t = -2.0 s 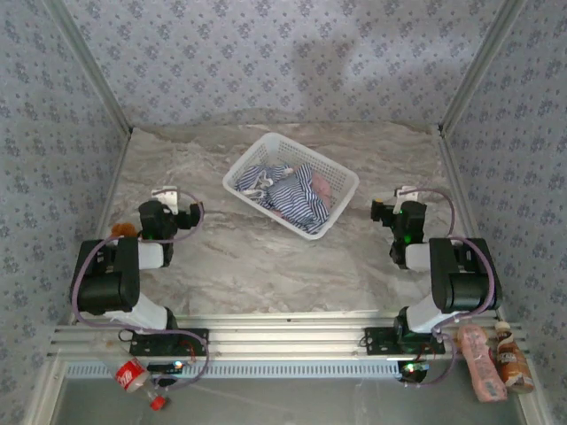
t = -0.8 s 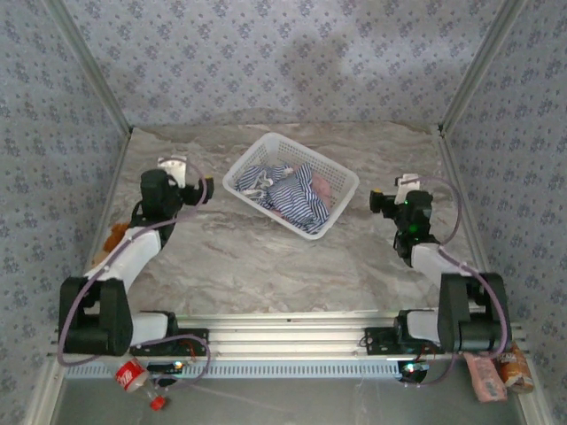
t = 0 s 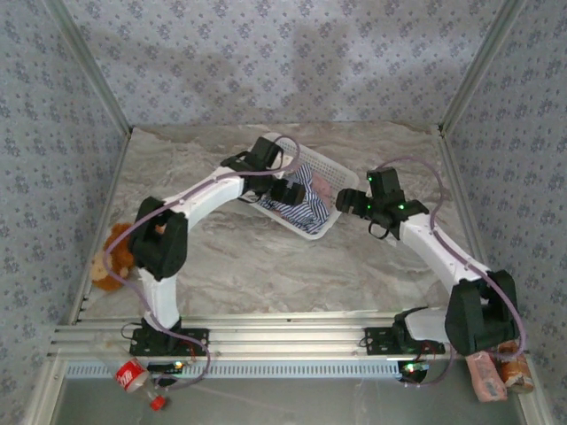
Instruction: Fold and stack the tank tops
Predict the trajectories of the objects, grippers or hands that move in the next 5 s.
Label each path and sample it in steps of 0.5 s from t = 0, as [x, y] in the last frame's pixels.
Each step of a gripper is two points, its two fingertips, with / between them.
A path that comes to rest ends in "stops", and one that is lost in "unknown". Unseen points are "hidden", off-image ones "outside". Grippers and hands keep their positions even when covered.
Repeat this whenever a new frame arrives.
white plastic basket: [291, 184] [290, 185] [290, 188] [298, 184] [299, 186] [299, 188] [302, 188] [324, 186] [351, 176] [365, 168] [365, 168]
blue and white striped tank top: [285, 193] [286, 192] [289, 184] [294, 166] [304, 184] [310, 195] [312, 193] [294, 143] [272, 163] [250, 228] [258, 239]
pink tank top: [307, 195] [306, 197] [302, 205] [301, 198] [303, 207] [305, 212] [308, 211] [329, 204] [355, 193] [370, 185] [370, 185]
robot's left gripper: [274, 190]/[299, 197] [291, 199]/[292, 199] [289, 167]/[290, 167] [283, 149]/[286, 150] [298, 180]/[313, 183] [272, 180]/[287, 189] [290, 197]/[290, 197] [283, 113]/[283, 114] [255, 108]/[255, 108] [242, 211]/[242, 211] [272, 231]/[273, 231]
robot's right gripper: [342, 200]/[370, 208] [339, 200]/[355, 207] [342, 193]/[346, 196] [352, 187]/[356, 189] [354, 195]/[358, 198] [355, 196]/[359, 198] [357, 196]/[361, 198] [378, 194]/[382, 196] [409, 183]/[413, 184] [413, 172]/[427, 177] [382, 181]/[404, 185]

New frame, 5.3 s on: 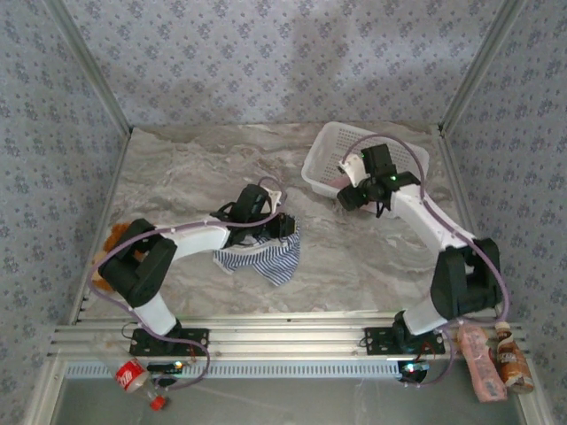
white plastic basket: [365, 168] [372, 165] [394, 155] [410, 147] [415, 144] stops
blue and white striped tank top: [263, 246] [263, 246] [263, 246] [263, 246] [263, 246] [263, 246] [265, 244] [277, 210] [290, 202] [288, 214] [286, 214]
pink tank top: [370, 185] [377, 180] [399, 168] [414, 159] [418, 156] stops
robot's left gripper: [292, 227]/[295, 227] [285, 222]/[294, 223] [276, 225]/[286, 225] [271, 225]/[282, 226] [233, 220]/[249, 221] [204, 238]/[220, 238] [209, 237]/[211, 237] [192, 189]/[192, 189] [214, 219]/[214, 219] [219, 233]/[219, 233] [217, 230]/[217, 230]
robot's right gripper: [344, 197]/[361, 185] [357, 195]/[360, 189] [380, 186]/[386, 177] [405, 168]/[417, 158] [380, 182]/[401, 170] [285, 220]/[307, 210] [289, 228]/[292, 227] [329, 184]/[330, 184] [327, 179]/[330, 178] [294, 235]/[305, 220] [263, 266]/[265, 255]

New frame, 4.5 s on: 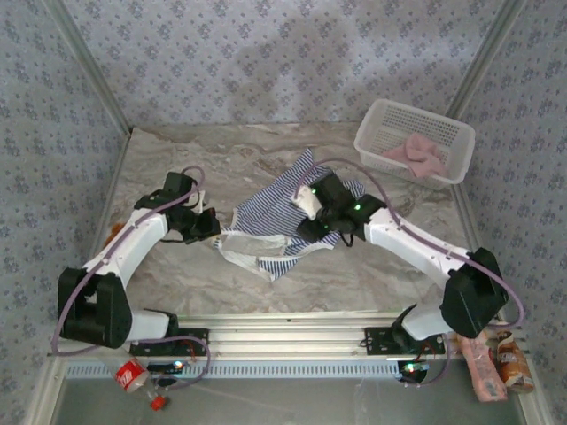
blue and white striped tank top: [288, 214] [288, 214] [261, 214] [251, 207] [266, 220] stops
robot's left gripper: [219, 233]/[219, 233] [217, 231]/[217, 231] [191, 197]/[191, 197] [149, 114]/[149, 114] [208, 141]/[210, 140] [212, 165]/[224, 163] [195, 257]/[210, 252] [197, 262]/[204, 260] [202, 252]/[203, 251] [195, 247]/[195, 247] [199, 250]/[201, 249]
robot's right gripper: [301, 230]/[313, 216] [263, 268]/[267, 254] [275, 227]/[276, 226] [310, 133]/[310, 132] [296, 120]/[296, 119] [302, 164]/[315, 158] [290, 251]/[304, 240] [285, 274]/[298, 261] [289, 285]/[300, 271] [297, 271]/[298, 270] [290, 268]/[293, 263]

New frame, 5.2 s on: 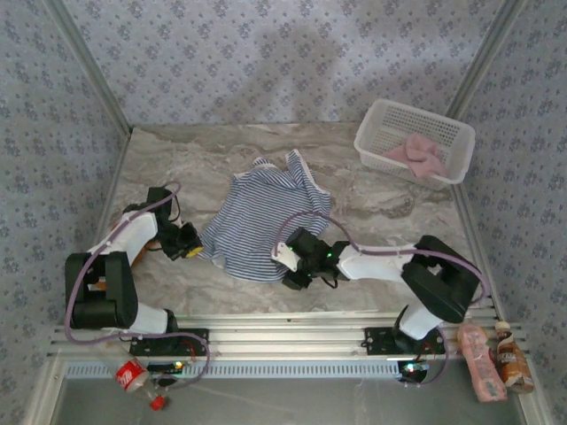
blue and white striped tank top: [267, 221] [266, 221] [269, 219] [276, 220] [277, 220] [283, 194] [278, 170] [273, 184] [268, 197] [263, 210] [257, 218]
robot's left gripper: [198, 251]/[200, 250] [197, 251]/[200, 249] [200, 257]/[205, 254] [213, 273]/[224, 269] [220, 272]/[220, 272] [208, 187]/[208, 187] [182, 102]/[182, 102] [193, 58]/[193, 58] [188, 146]/[188, 146] [183, 248]/[183, 248] [158, 254]/[165, 251]
robot's right gripper: [286, 279]/[291, 268] [281, 265]/[282, 264] [296, 261]/[297, 260] [310, 265]/[310, 265] [315, 265]/[316, 265] [335, 210]/[336, 209] [344, 135]/[344, 134] [328, 75]/[329, 74] [313, 136]/[313, 135] [294, 268]/[294, 266] [288, 272]/[294, 261]

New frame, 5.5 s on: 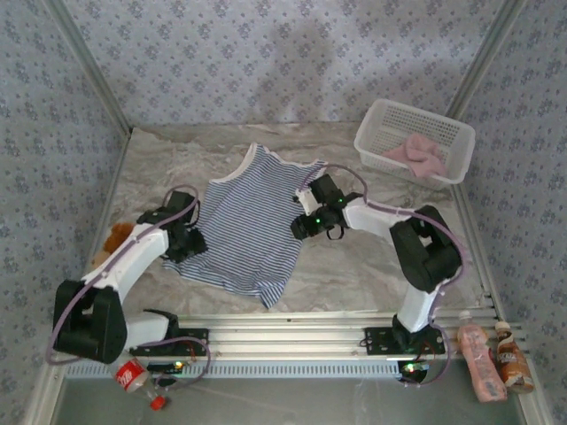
blue and white striped tank top: [251, 226] [260, 230] [268, 234] [275, 233] [288, 237] [301, 242] [304, 243] [304, 243] [304, 240] [303, 237] [303, 248]
robot's left gripper: [188, 255]/[200, 249] [190, 251]/[201, 248] [205, 216]/[218, 215] [224, 239]/[239, 237] [221, 256]/[237, 254] [228, 220]/[244, 219] [228, 185]/[241, 182] [236, 178]/[241, 177] [240, 172]/[240, 172] [234, 166]/[234, 166] [227, 205]/[227, 205]
robot's right gripper: [294, 231]/[304, 226] [300, 234]/[310, 230] [307, 252]/[320, 248] [311, 219]/[323, 217] [331, 240]/[345, 240] [333, 231]/[348, 231] [322, 188]/[337, 186] [326, 187]/[338, 186] [330, 183]/[331, 183] [331, 176]/[331, 175] [334, 206]/[334, 206]

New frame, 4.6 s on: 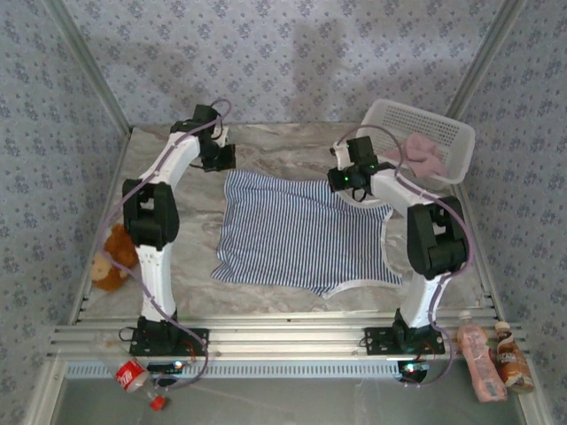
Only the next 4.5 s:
blue and white striped tank top: [303, 236] [303, 249] [303, 254] stops
robot's left gripper: [233, 168]/[233, 168] [227, 212]/[227, 212] [224, 226]/[224, 226] [222, 230]/[223, 229] [221, 236]/[223, 236] [221, 236]/[222, 236] [221, 237]/[222, 236] [220, 237]/[223, 237] [215, 231]/[225, 229] [234, 212]/[242, 210]
robot's right gripper: [331, 178]/[332, 178] [332, 212]/[332, 212] [329, 236]/[331, 236] [337, 241]/[346, 242] [364, 199]/[377, 207] [369, 206]/[380, 214] [378, 215]/[381, 217] [379, 225]/[384, 229] [380, 217]/[384, 220] [369, 202]/[373, 204]

